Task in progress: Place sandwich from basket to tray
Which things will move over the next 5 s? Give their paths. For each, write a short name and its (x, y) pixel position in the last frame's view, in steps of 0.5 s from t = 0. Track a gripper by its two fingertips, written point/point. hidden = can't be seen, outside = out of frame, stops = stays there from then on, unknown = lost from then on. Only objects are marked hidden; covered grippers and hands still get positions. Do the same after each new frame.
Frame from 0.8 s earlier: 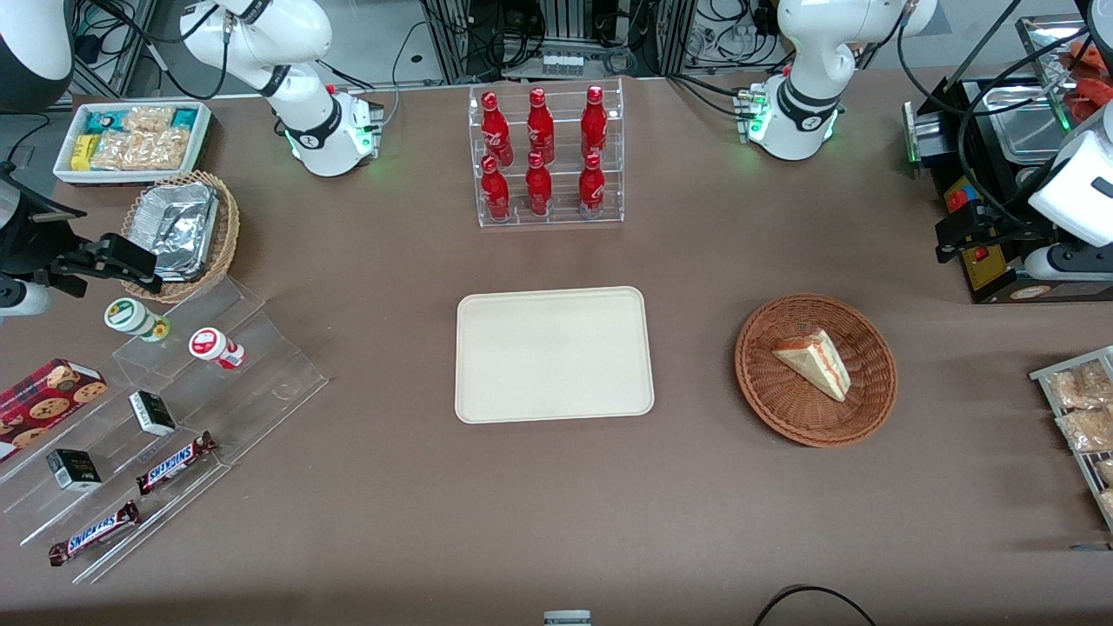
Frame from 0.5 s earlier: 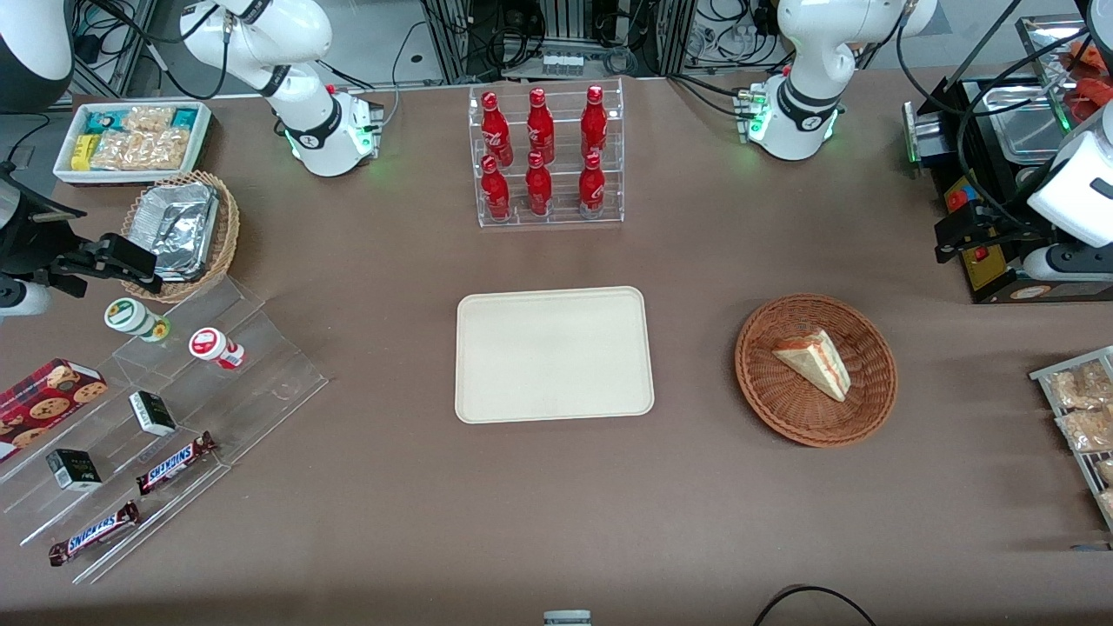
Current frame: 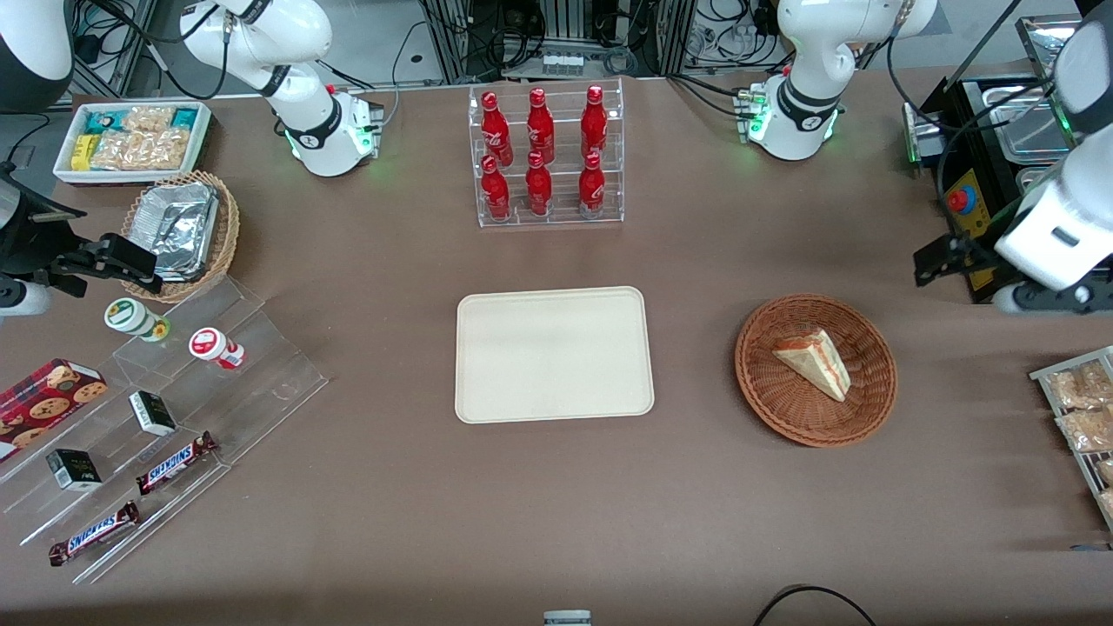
triangular sandwich: (816, 363) (816, 363) (816, 363) (816, 363) (816, 364) (820, 368) (823, 374) (738, 373) (646, 364) (572, 356) (551, 356)
gripper: (919, 282)/(989, 281) (870, 341)/(924, 323) (830, 360)/(867, 332) (807, 362)/(841, 334) (797, 365)/(830, 337) (802, 363)/(820, 347) (819, 363)/(829, 356) (737, 347)/(748, 342) (629, 333)/(638, 331) (560, 329)/(569, 328) (547, 336)/(554, 336)

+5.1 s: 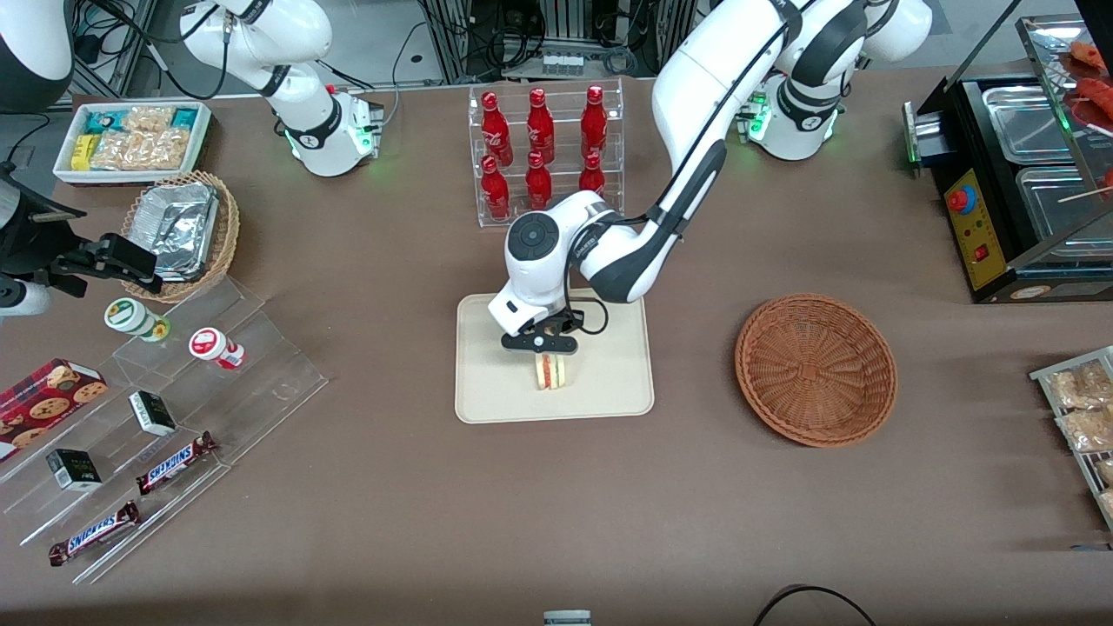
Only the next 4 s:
gripper: (546, 335)/(554, 336) (534, 332)/(555, 333) (520, 331)/(566, 334) (552, 325)/(605, 320) (653, 313)/(714, 301) (773, 310)/(840, 299) (902, 268)/(976, 265) (916, 248)/(988, 244) (930, 256)/(1005, 256)

